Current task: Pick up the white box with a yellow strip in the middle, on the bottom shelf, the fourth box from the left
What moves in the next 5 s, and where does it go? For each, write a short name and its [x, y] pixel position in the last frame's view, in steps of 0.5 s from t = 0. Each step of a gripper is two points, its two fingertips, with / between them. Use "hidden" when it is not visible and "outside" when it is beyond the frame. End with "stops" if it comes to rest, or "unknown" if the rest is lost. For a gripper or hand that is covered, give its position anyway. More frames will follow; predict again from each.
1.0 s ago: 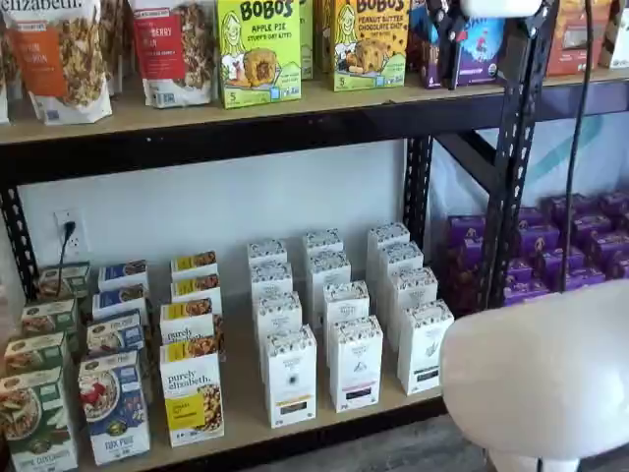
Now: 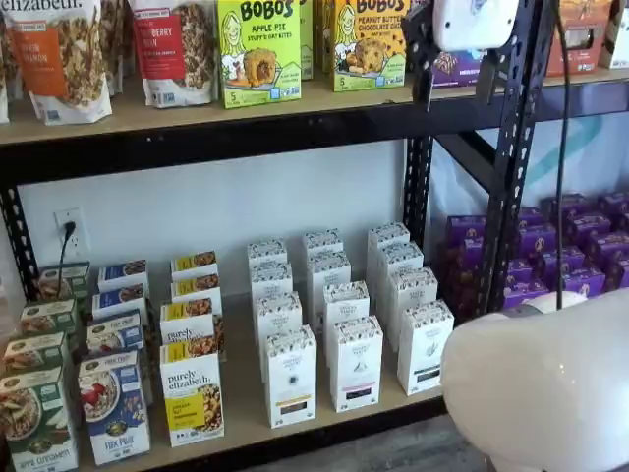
gripper: [423, 102]/[481, 96] [400, 140]/[455, 133] [382, 175]/[435, 166] [363, 211]/[413, 202] [347, 239]/[394, 231] [343, 261]/[388, 253] [328, 282]/[372, 273] [310, 297]/[352, 288] [305, 298]/[346, 288] [299, 314]/[339, 305] [295, 327]/[334, 318]

